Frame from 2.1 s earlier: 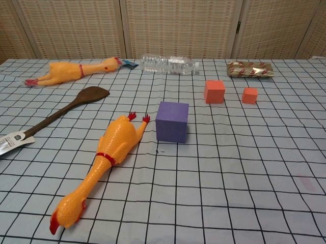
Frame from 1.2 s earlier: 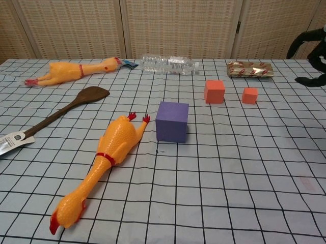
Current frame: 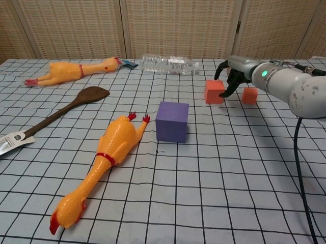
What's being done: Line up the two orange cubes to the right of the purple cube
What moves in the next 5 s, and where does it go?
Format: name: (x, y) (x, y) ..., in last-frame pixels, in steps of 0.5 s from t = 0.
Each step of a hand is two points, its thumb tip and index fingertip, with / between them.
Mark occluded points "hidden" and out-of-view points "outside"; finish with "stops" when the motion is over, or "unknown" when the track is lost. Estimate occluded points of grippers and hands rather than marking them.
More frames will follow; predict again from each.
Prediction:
larger orange cube: (214, 92) (210, 95) (208, 94) (216, 96) (218, 108) (214, 115) (211, 118) (211, 124) (210, 128) (206, 128) (206, 128)
robot hand: (220, 96)/(215, 79) (212, 99)/(209, 83) (209, 100)/(206, 82) (217, 102)/(214, 83) (220, 115)/(217, 95) (214, 122)/(212, 102) (211, 125)/(210, 104) (211, 131)/(210, 110) (209, 136)/(208, 114) (205, 136)/(205, 114) (205, 136)/(205, 114)

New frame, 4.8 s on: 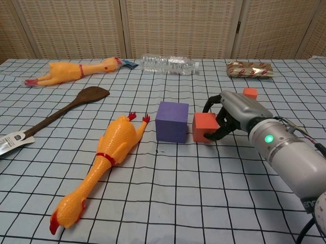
larger orange cube: (206, 127) (207, 129) (206, 128) (206, 128) (206, 128) (206, 128) (206, 128) (206, 128) (201, 127) (198, 127) (195, 127)
robot hand: (204, 135)/(204, 113) (206, 138)/(207, 115) (218, 138)/(213, 96) (236, 132)/(228, 112) (240, 126)/(228, 126) (237, 124)/(224, 125) (234, 129)/(221, 131) (230, 132)/(218, 134) (225, 131)/(212, 134) (222, 131)/(208, 134) (222, 135)/(208, 138)

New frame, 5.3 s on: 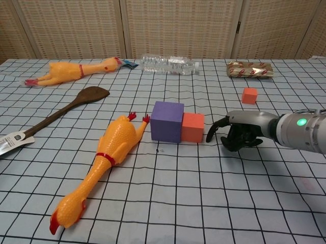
small orange cube: (250, 96) (250, 96) (250, 96) (250, 96) (250, 96) (250, 96) (248, 96) (247, 97) (247, 98) (233, 103) (220, 109)
robot hand: (222, 137)/(207, 141) (249, 105)/(239, 99) (258, 87)/(254, 72) (256, 88)/(256, 72) (253, 95)/(253, 80) (255, 100)/(255, 87) (252, 101)/(252, 88) (251, 101)/(251, 88) (248, 105)/(249, 90) (234, 110)/(235, 94) (221, 117)/(222, 100)

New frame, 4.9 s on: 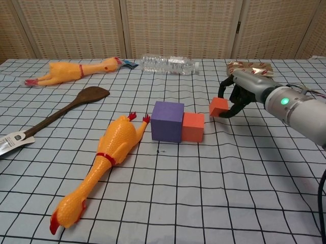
small orange cube: (219, 107) (227, 117) (222, 126) (218, 128) (212, 128) (211, 129) (209, 128) stops
robot hand: (220, 115)/(221, 98) (229, 126)/(228, 107) (223, 134)/(223, 116) (219, 136)/(218, 118) (214, 136)/(214, 118) (213, 137)/(211, 118) (216, 136)/(209, 112) (221, 131)/(213, 109) (228, 121)/(219, 120) (228, 120)/(219, 126) (226, 123)/(217, 129)

